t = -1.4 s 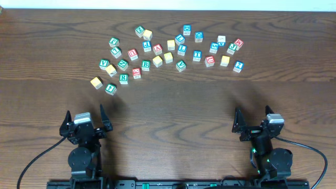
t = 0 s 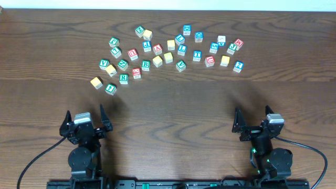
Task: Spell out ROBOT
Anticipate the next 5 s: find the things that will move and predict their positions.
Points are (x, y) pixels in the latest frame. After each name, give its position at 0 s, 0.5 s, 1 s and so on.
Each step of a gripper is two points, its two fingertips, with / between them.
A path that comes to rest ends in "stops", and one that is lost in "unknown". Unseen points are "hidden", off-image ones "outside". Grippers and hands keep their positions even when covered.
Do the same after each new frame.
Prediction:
robot's left gripper: (70, 112)/(99, 106) (70, 112)/(99, 106) (70, 112)/(99, 106) (70, 112)/(99, 106) (69, 112)/(99, 106) (71, 111)/(101, 106) (74, 100)/(105, 98) (82, 75)/(112, 76) (86, 54)/(114, 56) (98, 58)/(123, 58) (107, 49)/(134, 51)

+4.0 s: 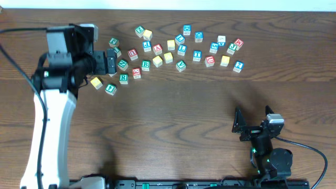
robot's left gripper: (86, 54)/(114, 56) (98, 58)/(123, 58) (107, 49)/(134, 51) (127, 53)/(146, 54) (136, 61)/(151, 62) (130, 65)/(144, 63) (117, 71)/(131, 70) (116, 73)/(130, 73) (117, 77)/(131, 76) (118, 80)/(130, 80) (121, 78)/(128, 78)

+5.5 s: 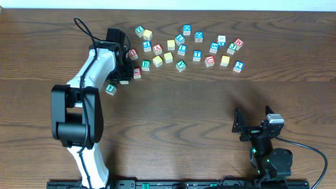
green R block: (124, 79) (135, 82) (146, 84) (157, 87) stops
robot's left gripper: (120, 78)/(127, 78) (140, 82)/(146, 82) (152, 83)/(158, 83) (153, 85)/(160, 86) (155, 86)/(162, 87) stops

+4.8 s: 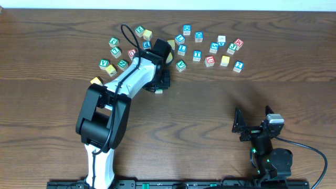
robot's left gripper: (155, 85)/(163, 85) (155, 85)/(163, 85) (155, 85)/(163, 85) (155, 86)/(163, 86) (154, 82)/(163, 82) (148, 72)/(163, 73) (120, 67)/(138, 66) (97, 65)/(117, 61) (96, 67)/(118, 62) stops
robot's right gripper: (237, 108)/(265, 106) (237, 108)/(265, 106) (237, 108)/(265, 106) (237, 108)/(265, 106) (237, 108)/(265, 106) (237, 108)/(265, 106) (237, 108)/(265, 106) (238, 107)/(265, 106) (237, 108)/(264, 106) (226, 112)/(251, 107) (226, 86)/(251, 82)

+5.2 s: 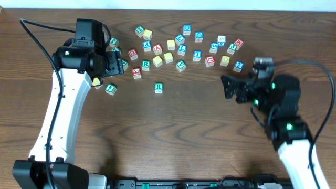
robot's left gripper: (96, 68)/(118, 65) (93, 62)/(116, 60) (90, 57)/(114, 55) (85, 56)/(110, 54) (82, 56)/(107, 53) (82, 56)/(107, 53) (84, 57)/(108, 54) (85, 58)/(108, 54) (73, 59)/(96, 53) (61, 62)/(84, 54) (61, 62)/(84, 54)
robot's right gripper: (223, 76)/(247, 74) (222, 52)/(247, 51) (224, 43)/(250, 41) (217, 47)/(241, 45) (211, 37)/(233, 36) (197, 39)/(216, 38) (186, 39)/(204, 37) (185, 39)/(204, 38) (156, 33)/(171, 33) (135, 52)/(149, 52) (138, 56)/(150, 56)

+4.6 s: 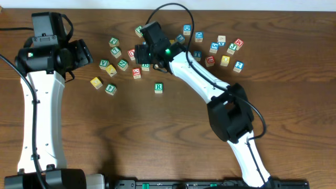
yellow O block: hidden hidden hidden hidden (169, 58) (169, 58) (169, 58) (169, 58) (171, 55) (174, 54) (170, 80)
robot's right gripper: (136, 54)/(149, 54) (138, 57)/(151, 57) (139, 60)/(150, 60) (139, 61)/(151, 60) (144, 53)/(156, 53) (156, 49)/(168, 48) (163, 53)/(173, 51) (165, 54)/(171, 52) (167, 55)/(171, 54) (172, 50)/(177, 49) (167, 76)/(171, 76)

